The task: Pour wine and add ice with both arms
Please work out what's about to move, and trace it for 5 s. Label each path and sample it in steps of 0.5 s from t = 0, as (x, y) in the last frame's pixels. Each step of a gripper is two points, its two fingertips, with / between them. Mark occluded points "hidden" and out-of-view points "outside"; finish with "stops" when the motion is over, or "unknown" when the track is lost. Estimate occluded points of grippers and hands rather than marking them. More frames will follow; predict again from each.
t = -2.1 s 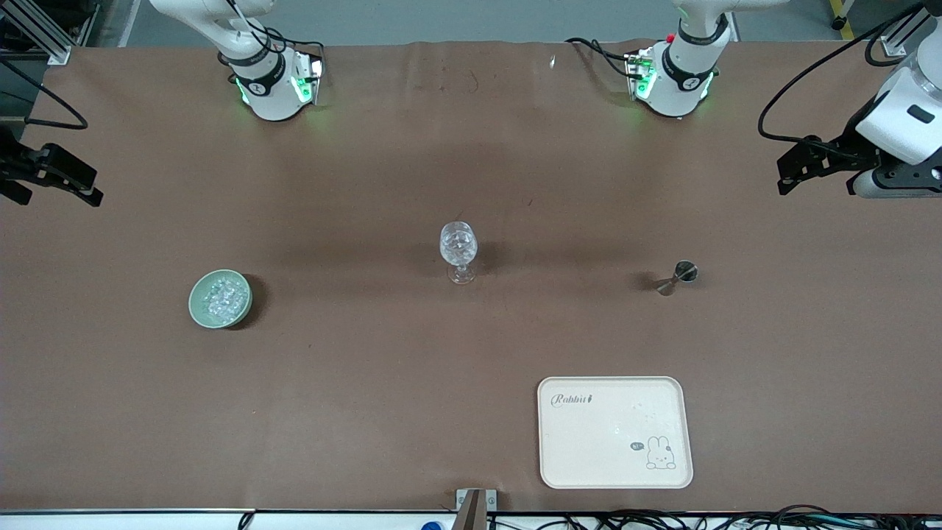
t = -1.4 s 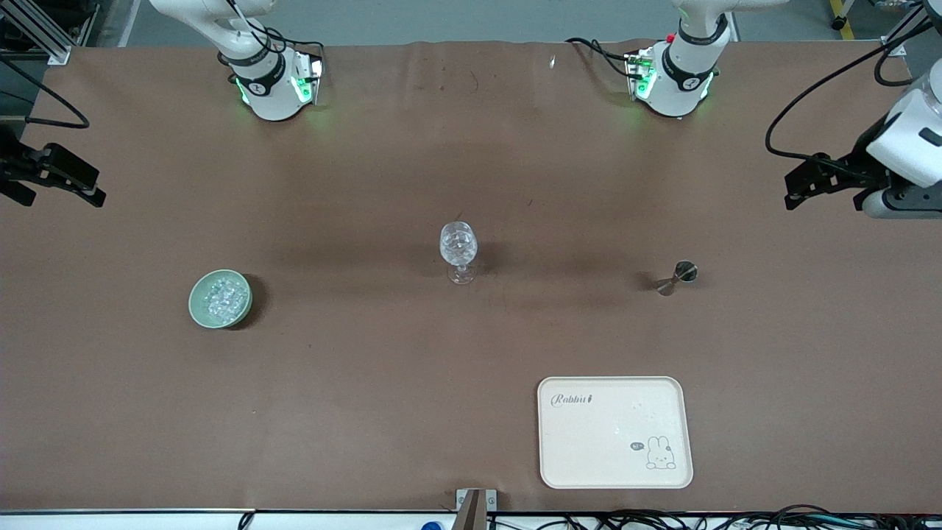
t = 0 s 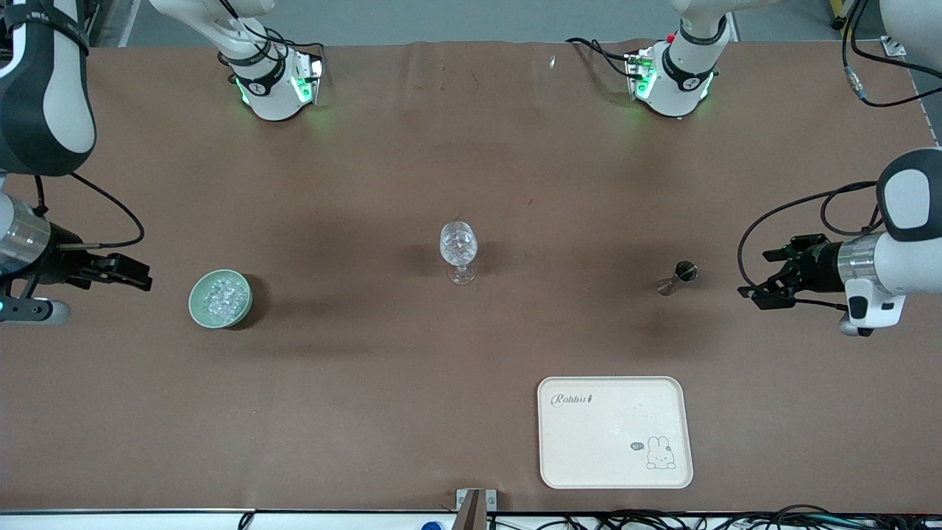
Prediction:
steel jigger: (677, 278) (677, 278) (677, 278) (677, 278) (677, 278) (677, 278) (677, 278) (677, 278) (664, 282) (649, 286) (600, 285)
clear ice cube: (227, 296) (227, 296) (227, 296) (227, 296) (227, 296) (227, 296) (183, 286) (131, 273) (118, 253) (115, 230) (112, 222)
robot's left gripper: (741, 291)/(764, 258) (731, 306)/(744, 271) (710, 312)/(717, 277) (699, 311)/(703, 276) (685, 303)/(689, 269) (677, 298)/(681, 267) (673, 292)/(678, 263) (670, 287)/(673, 266) (668, 280)/(669, 272) (651, 290)/(652, 281) (597, 297)/(598, 287)
robot's right gripper: (92, 284)/(147, 285) (133, 310)/(181, 312) (168, 302)/(210, 304) (196, 296)/(223, 298) (207, 300)/(228, 301) (215, 300)/(224, 300) (181, 302)/(192, 302) (117, 285)/(131, 286) (89, 220)/(104, 220) (98, 222)/(113, 222) (99, 223)/(113, 223)

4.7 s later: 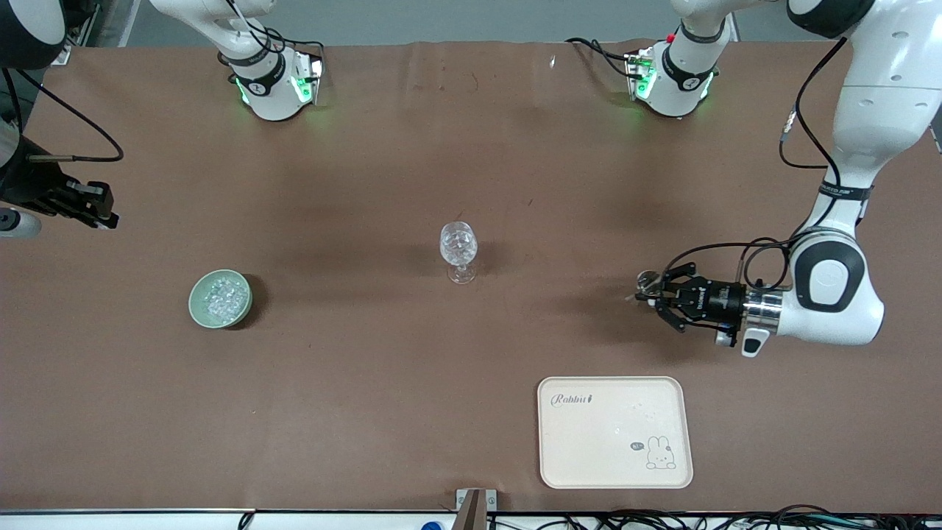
steel jigger: (643, 287) (576, 283) (525, 263) (486, 246) (476, 236) (469, 230) stops
robot's left gripper: (635, 295)/(637, 286) (573, 294)/(575, 284) (513, 274)/(515, 264) (497, 256)/(499, 247) (489, 245)/(491, 235) (486, 242)/(488, 233) (485, 239)/(487, 230) (484, 242)/(485, 232) (485, 243)/(487, 234) (487, 245)/(488, 236) (477, 238)/(478, 229)

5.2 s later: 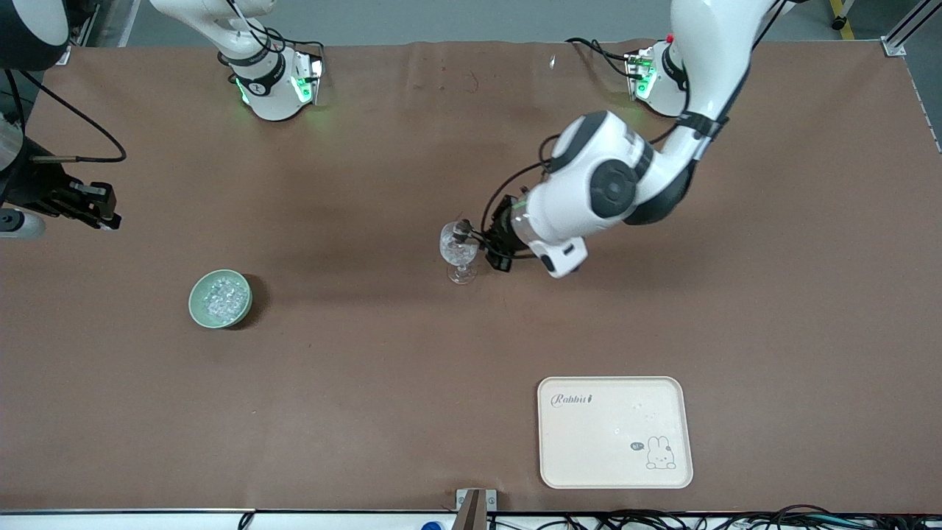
steel jigger: (467, 233) (553, 298) (662, 317) (703, 316) (700, 311) (695, 308) (692, 324) (686, 361) (680, 398) (670, 410) (666, 411)
clear ice cube: (115, 222) (210, 222) hidden hidden hidden hidden hidden hidden (459, 247) stops
robot's left gripper: (484, 247)/(485, 237) (563, 311)/(562, 300) (665, 330)/(664, 318) (697, 323)/(697, 314) (693, 320)/(692, 311) (685, 310)/(686, 302) (690, 325)/(689, 315) (697, 375)/(693, 366) (684, 411)/(679, 402) (666, 419)/(661, 410) (673, 427)/(657, 401)
robot's right gripper: (103, 223)/(117, 223) (200, 223)/(214, 222) (361, 236)/(373, 237) (419, 246)/(431, 247) (447, 232)/(458, 232) (450, 234)/(461, 234) (439, 237)/(467, 237) (387, 260)/(435, 265) (212, 296)/(265, 299) (71, 267)/(126, 273) (8, 222)/(70, 231)

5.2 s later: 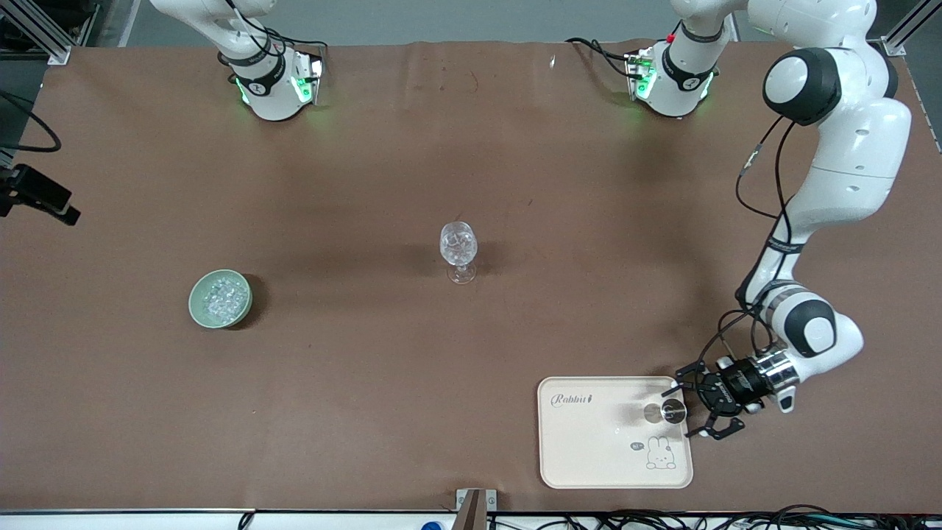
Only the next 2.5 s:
robot's left gripper: (686, 435)/(665, 399) (757, 405)/(746, 362) (797, 361)/(818, 323) (801, 275)/(856, 258) (807, 190)/(869, 181) (785, 153)/(846, 145)
robot's right gripper: (12, 211)/(75, 219) (27, 190)/(90, 197) (28, 193)/(91, 197) (38, 204)/(99, 207) (35, 210)/(97, 211) (34, 213)/(96, 213)

